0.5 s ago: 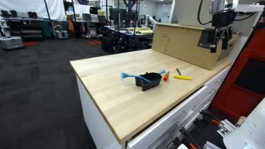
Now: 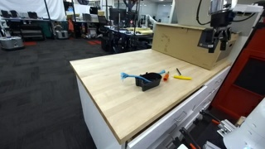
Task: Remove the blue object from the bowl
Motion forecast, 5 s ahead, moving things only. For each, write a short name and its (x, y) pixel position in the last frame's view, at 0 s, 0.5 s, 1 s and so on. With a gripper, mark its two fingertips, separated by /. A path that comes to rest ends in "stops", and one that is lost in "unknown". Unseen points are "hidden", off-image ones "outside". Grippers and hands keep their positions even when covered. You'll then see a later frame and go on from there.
blue frayed rope: (136, 77) (136, 77) (136, 77) (136, 77) (136, 77) (136, 77) (136, 77) (136, 77) (136, 76) (136, 74) (135, 63)
gripper: (221, 50)/(211, 53) (199, 58)/(183, 55) (169, 62)/(153, 56) (162, 63)/(147, 57) (157, 65)/(143, 58) (149, 70)/(138, 62) (143, 76)/(133, 69) (140, 79)/(132, 73) (135, 79)/(131, 76) (132, 76)/(131, 76) (130, 62)/(129, 61)

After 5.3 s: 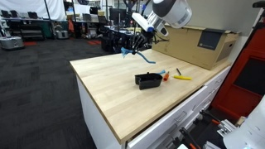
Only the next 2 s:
blue frayed rope: (138, 54) (152, 55) (156, 59) (154, 67) (149, 70)
gripper: (133, 54)/(132, 53) (147, 54)/(146, 53) (152, 59)/(151, 58) (148, 68)/(148, 67) (146, 73)/(143, 69)

